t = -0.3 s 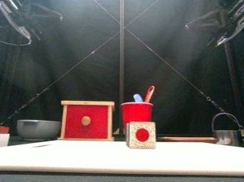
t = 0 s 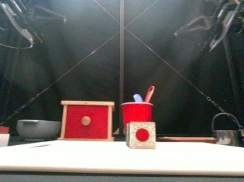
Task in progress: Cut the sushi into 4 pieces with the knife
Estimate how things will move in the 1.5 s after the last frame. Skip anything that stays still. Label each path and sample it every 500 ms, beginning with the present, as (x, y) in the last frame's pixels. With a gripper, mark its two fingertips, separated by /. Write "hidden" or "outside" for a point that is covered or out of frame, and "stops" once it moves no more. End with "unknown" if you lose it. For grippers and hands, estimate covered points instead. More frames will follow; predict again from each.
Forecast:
robot's left gripper: (58, 19)/(58, 19) (66, 32)/(66, 30) (67, 32)/(66, 31) (66, 35)/(66, 33)
robot's right gripper: (177, 34)/(177, 34) (161, 63)/(161, 63) (149, 65)/(159, 77) (139, 78)/(149, 90)

